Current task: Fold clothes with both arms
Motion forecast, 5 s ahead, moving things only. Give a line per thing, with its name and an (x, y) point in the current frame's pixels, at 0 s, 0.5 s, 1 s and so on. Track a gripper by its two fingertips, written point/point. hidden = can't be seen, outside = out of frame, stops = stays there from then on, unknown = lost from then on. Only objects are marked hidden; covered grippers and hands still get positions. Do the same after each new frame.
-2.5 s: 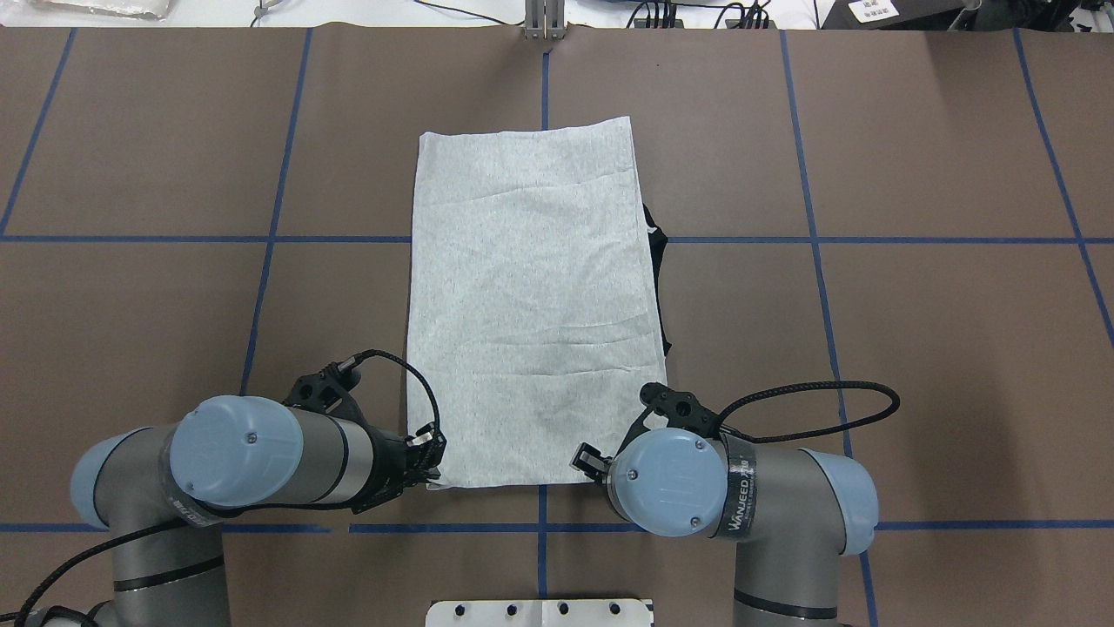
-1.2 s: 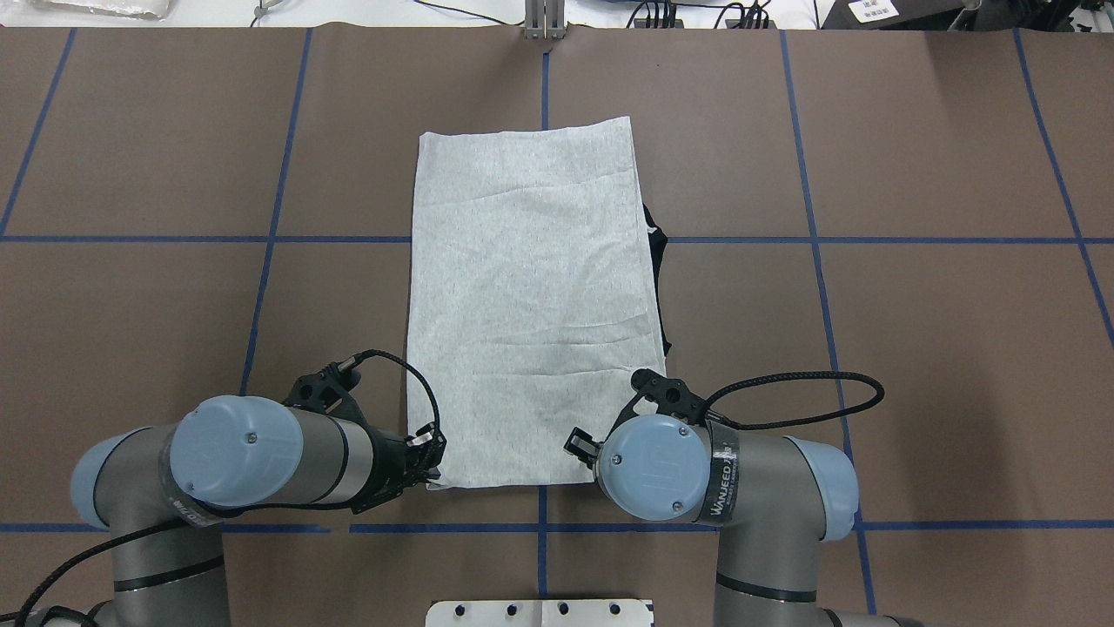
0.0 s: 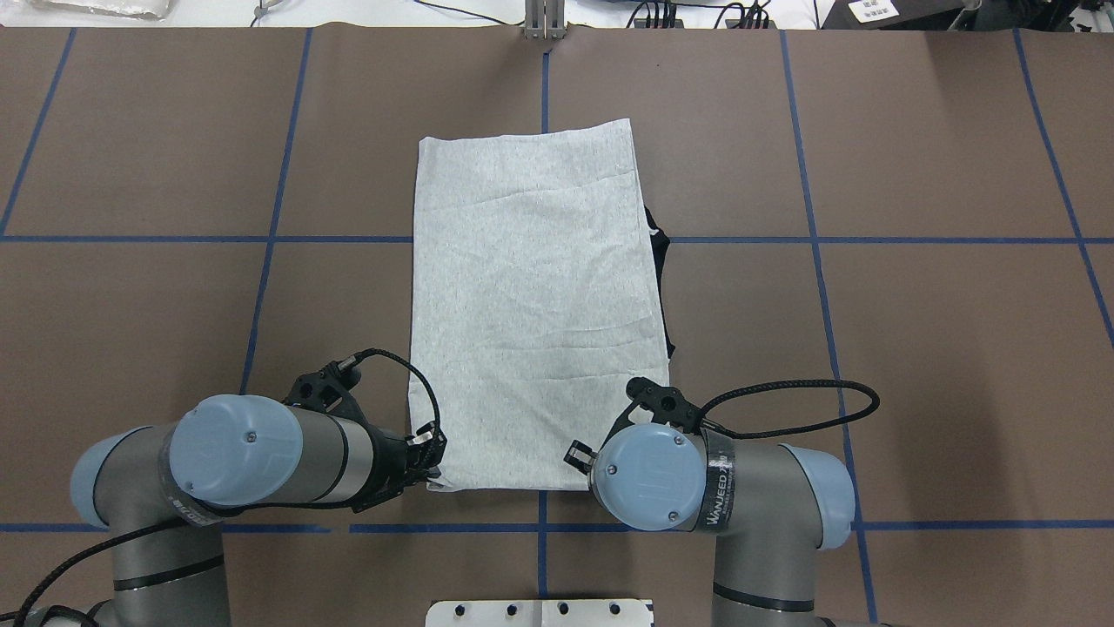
grey shirt with black stripes: (536, 310) (537, 313) (537, 335) (531, 375) (527, 372) (527, 349) (528, 332) (529, 316) (528, 312) (527, 307) (525, 301)
robot's left gripper: (434, 470)/(435, 469) (438, 470)/(439, 469) (440, 491)/(442, 490) (443, 556)/(445, 555) (437, 533)/(439, 531) (429, 431)/(431, 430) (418, 353)/(420, 352) (416, 323)/(417, 322) (413, 295)/(414, 294) (417, 273)/(418, 271) (414, 255)/(415, 254)
robot's right gripper: (605, 476)/(616, 483) (605, 474)/(609, 477) (612, 480)/(616, 482) (607, 524)/(611, 527) (613, 473)/(617, 475) (607, 398)/(610, 400) (612, 326)/(615, 328) (595, 281)/(599, 283) (586, 260)/(589, 262) (581, 249)/(584, 252) (574, 239)/(577, 241)

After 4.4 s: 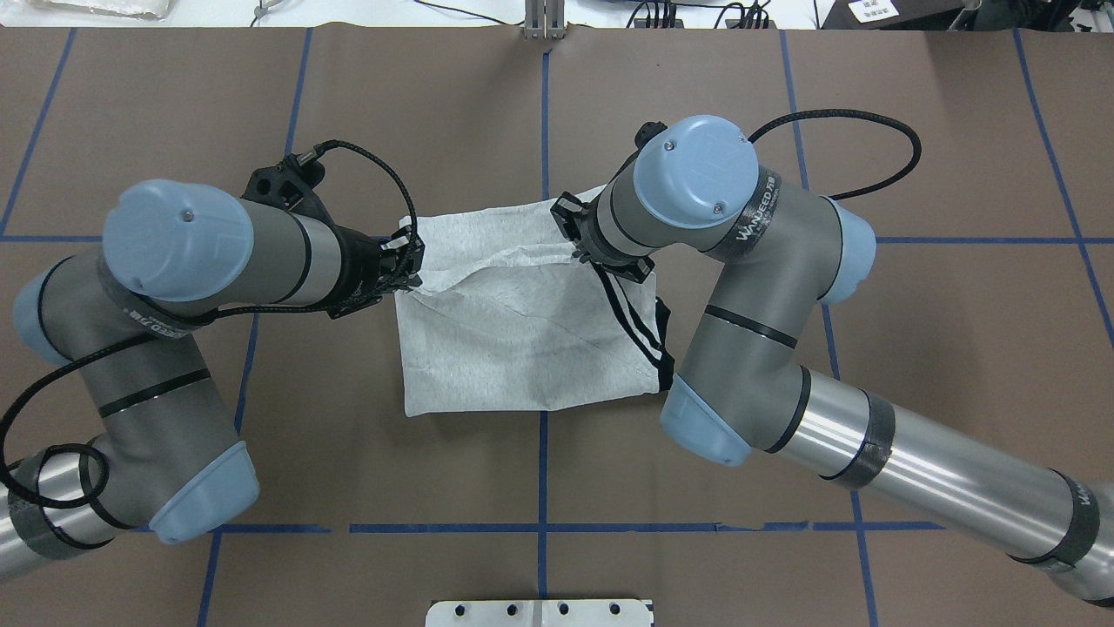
robot's left gripper: (414, 278)/(416, 277) (416, 258)/(417, 257) (413, 252)/(414, 251) (416, 250)/(418, 249) (401, 229)/(415, 217) (378, 230)/(408, 205) (421, 282)/(453, 257) (443, 334)/(474, 312) (429, 348)/(459, 327) (427, 370)/(456, 351) (425, 390)/(454, 371)
robot's right gripper: (580, 252)/(583, 254) (579, 243)/(582, 245) (567, 228)/(570, 230) (566, 225)/(569, 227) (551, 209)/(583, 235) (542, 196)/(593, 238) (539, 197)/(591, 238) (542, 193)/(595, 233) (551, 185)/(605, 226) (555, 183)/(609, 223) (558, 180)/(612, 220)

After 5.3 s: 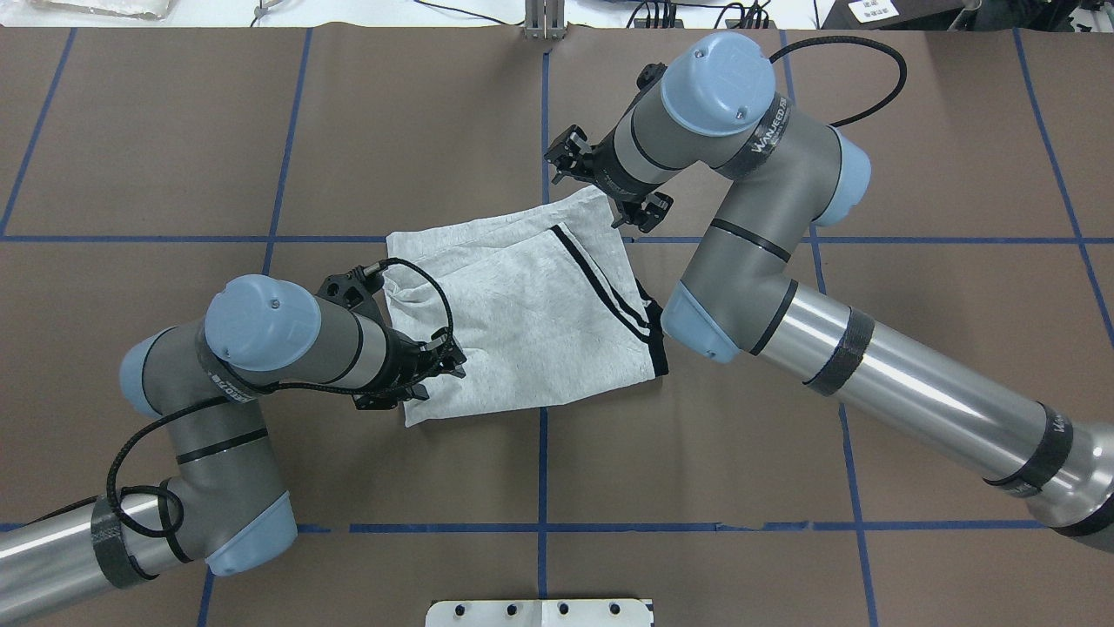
robot's left gripper: (428, 391)/(461, 370) (399, 378)/(458, 346) (296, 301)/(360, 282) (100, 230)/(169, 229) outside outside outside outside outside stops
robot's right gripper: (560, 180)/(614, 220) (604, 185)/(658, 223) (708, 195)/(770, 218) (856, 216)/(922, 222) (1039, 256)/(1104, 248) (1095, 271)/outside (1097, 267)/outside outside outside outside outside

